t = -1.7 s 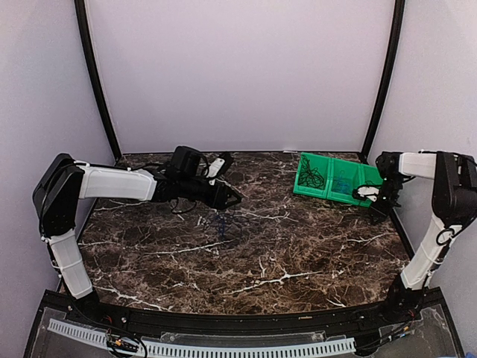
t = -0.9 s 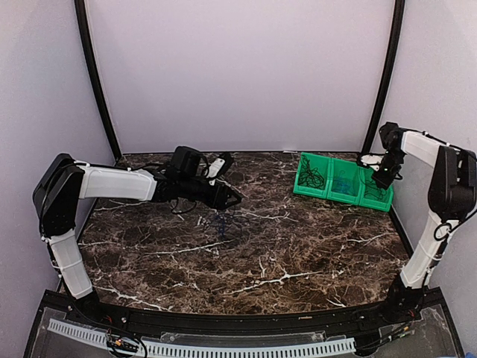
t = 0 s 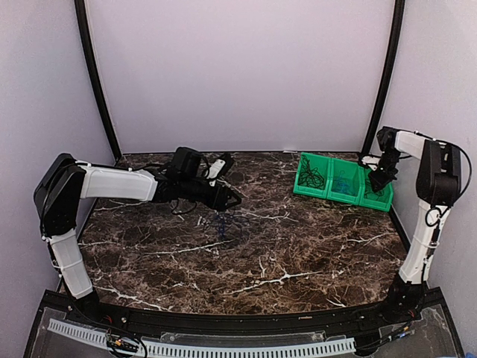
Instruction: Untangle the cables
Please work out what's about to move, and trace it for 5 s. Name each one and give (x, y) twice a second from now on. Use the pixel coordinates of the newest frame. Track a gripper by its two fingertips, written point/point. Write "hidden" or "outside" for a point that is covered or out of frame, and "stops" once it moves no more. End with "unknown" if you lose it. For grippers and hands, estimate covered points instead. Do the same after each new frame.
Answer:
dark blue cable: (224, 225) (224, 225) (224, 225) (224, 225) (224, 225) (224, 225) (224, 225) (227, 218) (234, 208) (236, 213) (242, 216)
robot's left gripper: (231, 197)/(240, 202) (231, 199)/(240, 203) (229, 200)/(239, 204) (225, 200)/(236, 204) (213, 202)/(226, 204) (199, 220)/(213, 222) (213, 225)/(217, 226) (223, 194)/(223, 194) (226, 173)/(227, 173) (226, 175)/(227, 176) (242, 186)/(246, 189)
robot's right gripper: (375, 191)/(380, 187) (381, 157)/(390, 150) (373, 163)/(375, 161) (372, 185)/(373, 185) (375, 183)/(381, 179) (377, 185)/(390, 176) (324, 170)/(332, 160) (264, 173)/(269, 162) (241, 170)/(240, 159) (233, 179)/(232, 178) (235, 180)/(235, 179)

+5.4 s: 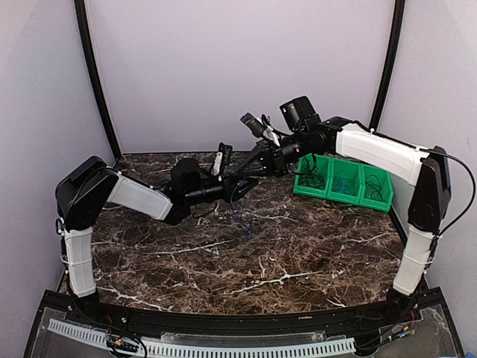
dark blue cable: (243, 214) (257, 177) (283, 175) (297, 173) (298, 173) (282, 172) (267, 160) (266, 186) (266, 213) (275, 203) (303, 178)
robot's left gripper: (253, 181)/(256, 182) (206, 188)/(208, 187) (207, 189)/(211, 186) (253, 194)/(259, 202) (291, 186)/(300, 194) (275, 188)/(275, 188) (236, 150)/(236, 150) (254, 160)/(254, 160) (264, 173)/(264, 174) (267, 184)/(267, 186) (242, 160)/(251, 170)
robot's right gripper: (237, 173)/(237, 173) (268, 114)/(267, 114) (304, 86)/(304, 85) (298, 91)/(297, 90) (295, 93)/(295, 93) (305, 96)/(305, 95) (343, 154)/(347, 152) (307, 165)/(308, 152) (278, 163)/(278, 144) (272, 166)/(272, 166) (319, 119)/(320, 119)

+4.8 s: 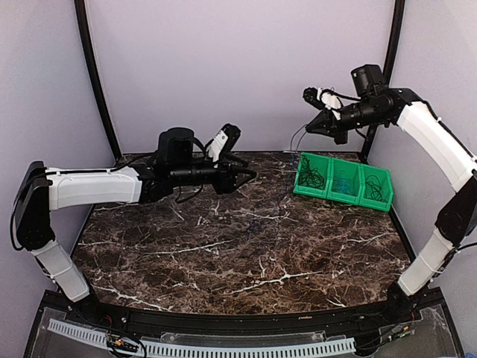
dark blue cable: (282, 193) (347, 147) (358, 152) (369, 158) (379, 165) (371, 173) (365, 180) (370, 183) stops
robot's left gripper: (248, 165)/(255, 175) (228, 176)/(238, 187) (227, 177)/(237, 188) (228, 178)/(237, 188) (228, 179)/(238, 189) (230, 181)/(239, 192) (230, 183)/(239, 194) stops
robot's right gripper: (307, 130)/(307, 129) (365, 78)/(365, 77) (409, 62)/(409, 62) (413, 87)/(413, 86) (400, 125)/(401, 125) (395, 147)/(395, 147) (383, 172)/(384, 172) (381, 183)/(382, 183) (381, 171)/(389, 169) (357, 158)/(366, 154) (355, 158)/(364, 156)

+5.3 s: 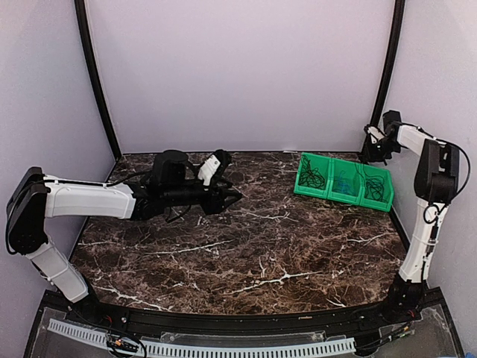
dark blue cable: (370, 181) (370, 181) (372, 182) (375, 185) (378, 186) (379, 189) (379, 188) (379, 187) (378, 187) stops
robot's left gripper: (232, 186)/(241, 197) (233, 188)/(241, 199) (234, 189)/(242, 201) (235, 193)/(243, 204) (237, 195)/(245, 207) (238, 197)/(246, 209) (238, 197)/(246, 209) (231, 186)/(243, 197) stops
robot's right gripper: (364, 159)/(368, 159) (370, 159)/(376, 159) (364, 162)/(369, 163) (375, 163)/(376, 163) (383, 174)/(384, 174) (374, 183)/(374, 183) (378, 169)/(387, 168) (377, 157)/(389, 154) (394, 196)/(402, 194) (390, 191)/(391, 191) (381, 191)/(385, 190)

